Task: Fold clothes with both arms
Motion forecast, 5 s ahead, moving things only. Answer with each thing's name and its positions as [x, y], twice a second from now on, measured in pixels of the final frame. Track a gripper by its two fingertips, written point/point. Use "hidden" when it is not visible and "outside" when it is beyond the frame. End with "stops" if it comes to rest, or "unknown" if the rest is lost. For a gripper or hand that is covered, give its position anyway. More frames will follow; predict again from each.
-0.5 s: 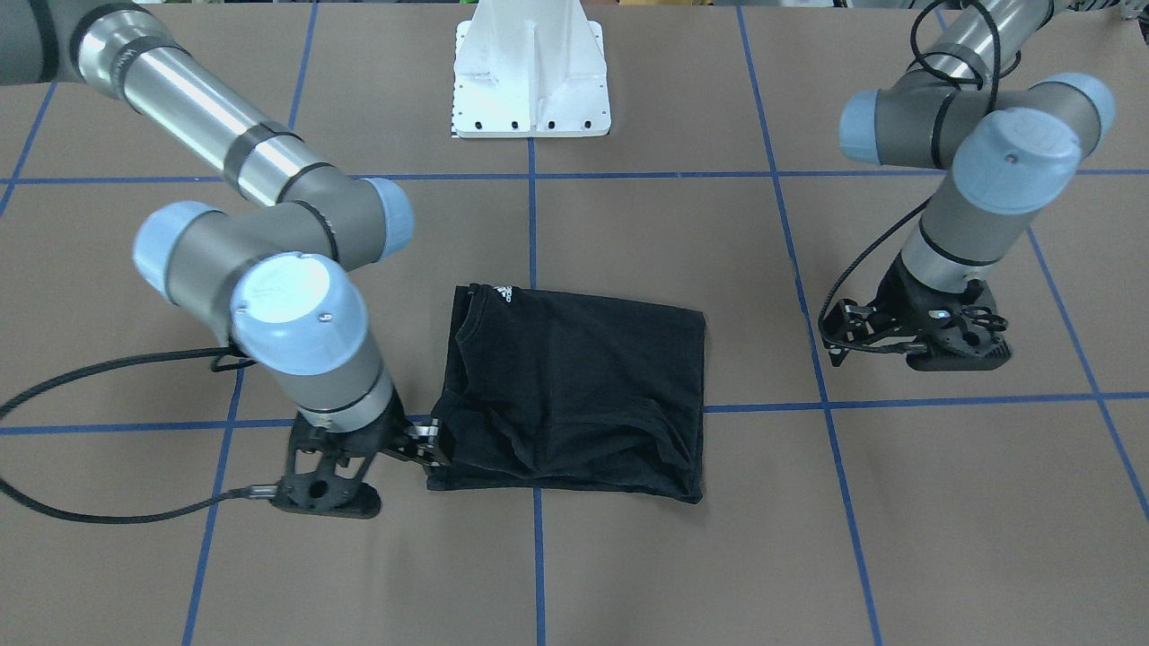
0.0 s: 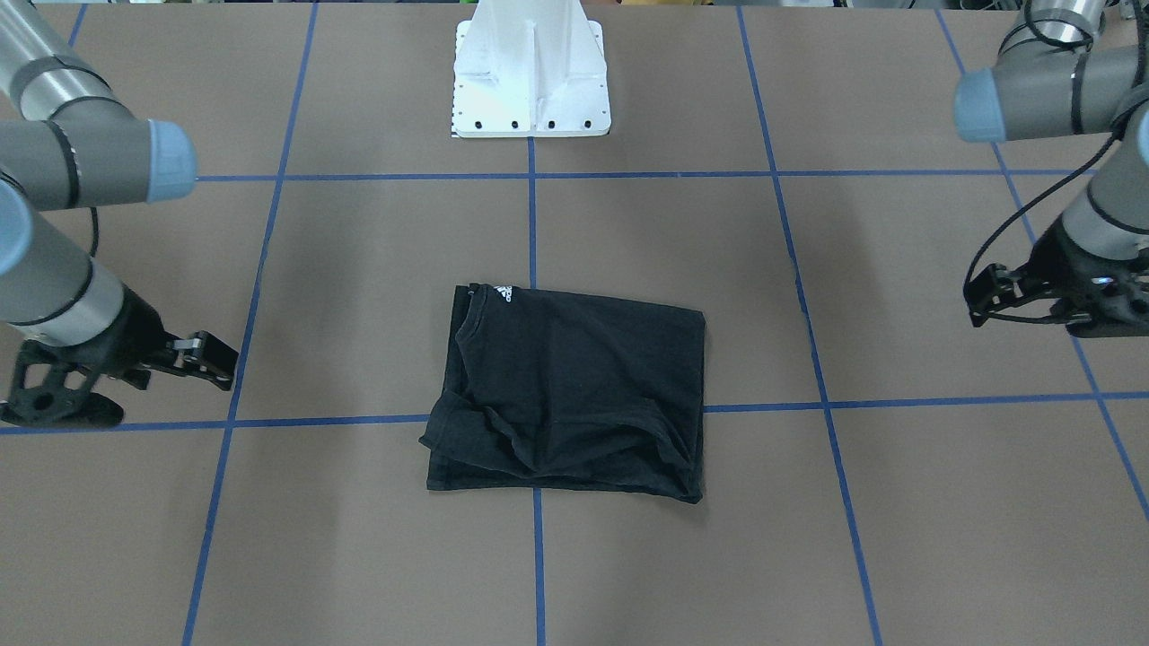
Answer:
robot's left gripper: [1060, 317]/[984, 319] outside/[1141, 260] outside outside outside stops
robot's right gripper: [226, 382]/[150, 382] [43, 318]/outside outside outside outside outside outside stops

